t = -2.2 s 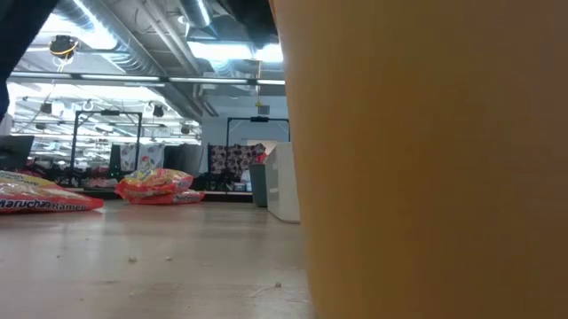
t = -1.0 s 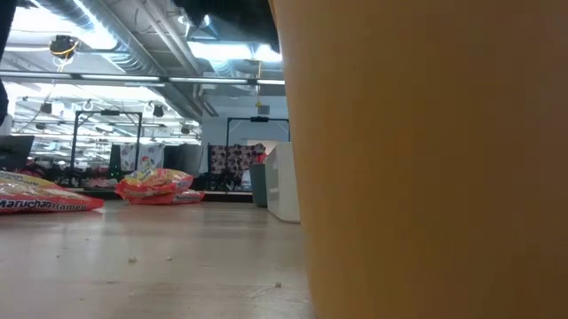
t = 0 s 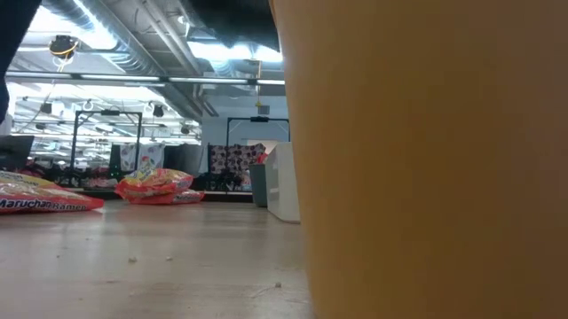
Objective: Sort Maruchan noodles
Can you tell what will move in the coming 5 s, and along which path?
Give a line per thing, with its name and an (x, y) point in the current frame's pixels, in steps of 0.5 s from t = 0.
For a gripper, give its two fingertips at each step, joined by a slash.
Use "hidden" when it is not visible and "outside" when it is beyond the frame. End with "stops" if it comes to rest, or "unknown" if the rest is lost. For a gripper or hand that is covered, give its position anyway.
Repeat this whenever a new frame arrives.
yellow plastic bin: (453, 151) (453, 151) (439, 151) (400, 152) (346, 155) (321, 152) stops
left gripper: (288, 55)/(302, 49) (346, 80)/(364, 71) (378, 111)/(396, 103) (390, 141)/(408, 132) (390, 168)/(408, 159) (390, 182)/(408, 173) (390, 182)/(408, 173) (404, 195)/(417, 186) stops

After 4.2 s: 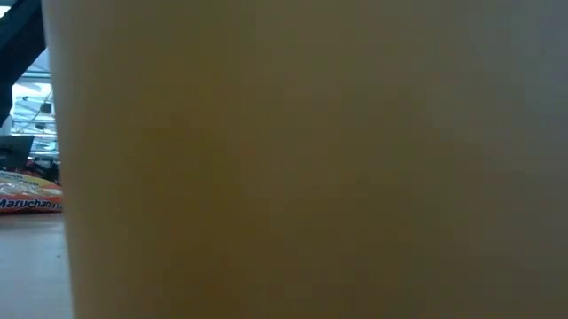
yellow plastic bin: (319, 152) (319, 152) (319, 152) (319, 152) (257, 126) (215, 108) (221, 102) (234, 98) (239, 99) (241, 100) (237, 139)
orange noodle packet: hidden hidden hidden hidden (506, 218) (499, 216) (496, 205) (492, 193) (494, 188) (501, 191) (505, 177)
left gripper: (404, 195)/(417, 186) (404, 195)/(417, 186) (404, 195)/(417, 186) (406, 201)/(420, 195) (411, 210)/(425, 205) (411, 212)/(425, 207) (407, 215)/(421, 209) (403, 217)/(418, 211) (411, 214)/(423, 208) (416, 213)/(426, 207) (420, 199)/(429, 195)
right gripper: outside outside outside outside (540, 177)/(566, 195) (524, 172)/(566, 198) (494, 161)/(554, 202) (478, 155)/(535, 201) (470, 147)/(520, 199) (469, 156)/(508, 198) (476, 143)/(502, 178)

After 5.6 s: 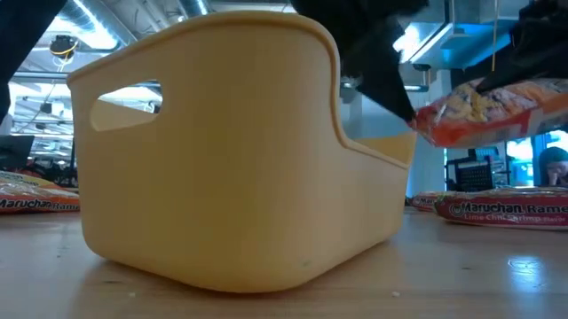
orange noodle packet: (495, 113) (452, 96) (408, 80) (369, 70) (341, 63) (321, 52) (308, 47) (304, 47) hidden hidden hidden
left gripper: (410, 123)/(416, 118) (345, 93)/(356, 84) (279, 64)/(296, 51) (279, 58)/(294, 44) (292, 56)/(305, 43) (299, 51)/(311, 40) (300, 48)/(309, 41) (293, 49)/(301, 44) (277, 55)/(286, 50) (261, 61)/(271, 56) (260, 90)/(271, 86)
right gripper: (477, 89)/(493, 113) (440, 73)/(454, 94) (404, 57)/(416, 75) (367, 51)/(379, 65) (341, 44)/(351, 57) (324, 34)/(331, 47) (310, 28)/(316, 44) (315, 37)/(318, 56) (333, 62)/(333, 80) (352, 86)/(348, 105) (357, 95)/(352, 113)

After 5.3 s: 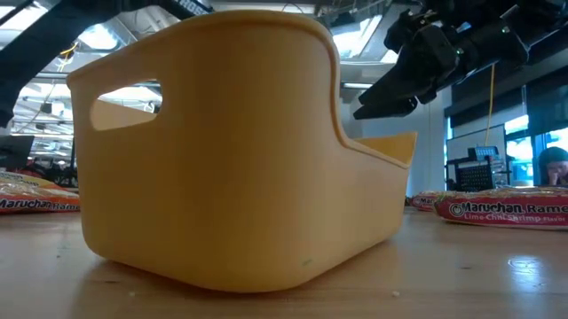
yellow plastic bin: (233, 154) (233, 154) (233, 154) (233, 154) (233, 154) (233, 154) (233, 154) (233, 154) (278, 153) (281, 154) (285, 154)
left gripper: (262, 111)/(273, 108) (256, 104)/(280, 101) (253, 75)/(280, 71) (234, 78)/(261, 72) (206, 125)/(233, 116) (199, 161)/(224, 153) (202, 166)/(222, 159) (195, 173)/(213, 164) (213, 177)/(226, 168) stops
right gripper: (359, 98)/(353, 116) (359, 98)/(353, 116) (359, 98)/(353, 116) (362, 111)/(360, 128) (360, 141)/(370, 152) (354, 167)/(376, 175) (377, 173)/(388, 166) (453, 196)/(437, 151) (426, 191)/(430, 164) (454, 193)/(440, 166) (482, 195)/(449, 168)

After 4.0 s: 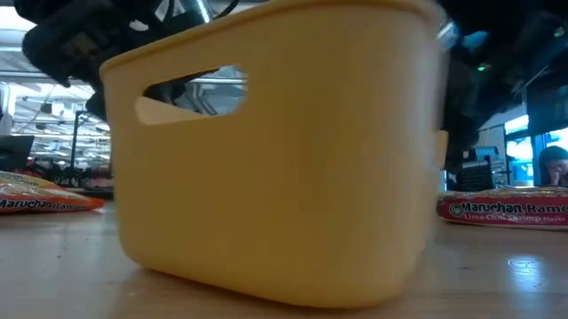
yellow plastic bin: (278, 153) (281, 154) (285, 154) (287, 154) (312, 161) (325, 164) stops
pink lime chili shrimp ramen packet: (513, 208) (513, 208) (513, 208) (513, 208) (513, 208) (513, 208) (513, 208) (509, 208) (503, 210) stops
left gripper: (213, 177)/(226, 168) (213, 178)/(226, 169) (213, 178)/(226, 170) (213, 178)/(226, 169) (209, 181)/(223, 172) (216, 125)/(229, 116) (222, 113)/(236, 104) (226, 111)/(239, 102) (242, 98)/(254, 75) (255, 89)/(266, 56) (289, 103)/(302, 84)
right gripper: (426, 191)/(430, 164) (454, 193)/(440, 166) (482, 195)/(449, 168) (472, 198)/(442, 171) (422, 185)/(408, 166) (442, 143)/(429, 128) (498, 163)/(485, 130) (500, 188)/(491, 168) (469, 195)/(474, 183) (498, 192)/(498, 181) (525, 186)/(544, 188)

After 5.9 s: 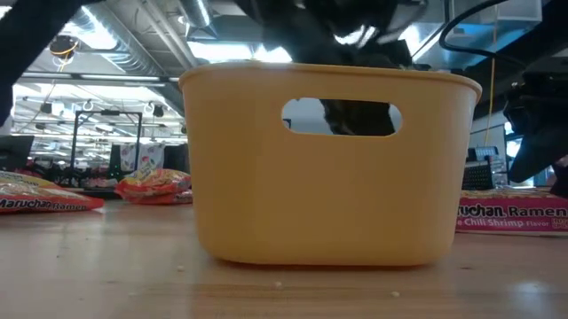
pink lime chili shrimp ramen packet: (500, 212) (499, 211) (493, 203) (491, 192) (493, 185) (497, 174) (489, 129) (446, 73) (402, 56) (372, 36) (365, 33)
left gripper: (377, 173)/(395, 164) (404, 197)/(417, 191) (405, 201)/(419, 195) (410, 204)/(423, 198) (416, 202)/(430, 196) (409, 176)/(422, 171) (364, 101)/(389, 96) (309, 45)/(365, 36) (290, 52)/(354, 41) (287, 55)/(348, 43) (286, 54)/(346, 43)
right gripper: (511, 180)/(554, 193) (506, 181)/(552, 195) (475, 181)/(537, 206) (454, 172)/(516, 209) (451, 167)/(507, 202) (457, 157)/(506, 185) (459, 112)/(488, 139) (431, 62)/(454, 82) (392, 44)/(410, 61) (363, 20)/(379, 39) (348, 16)/(366, 35)

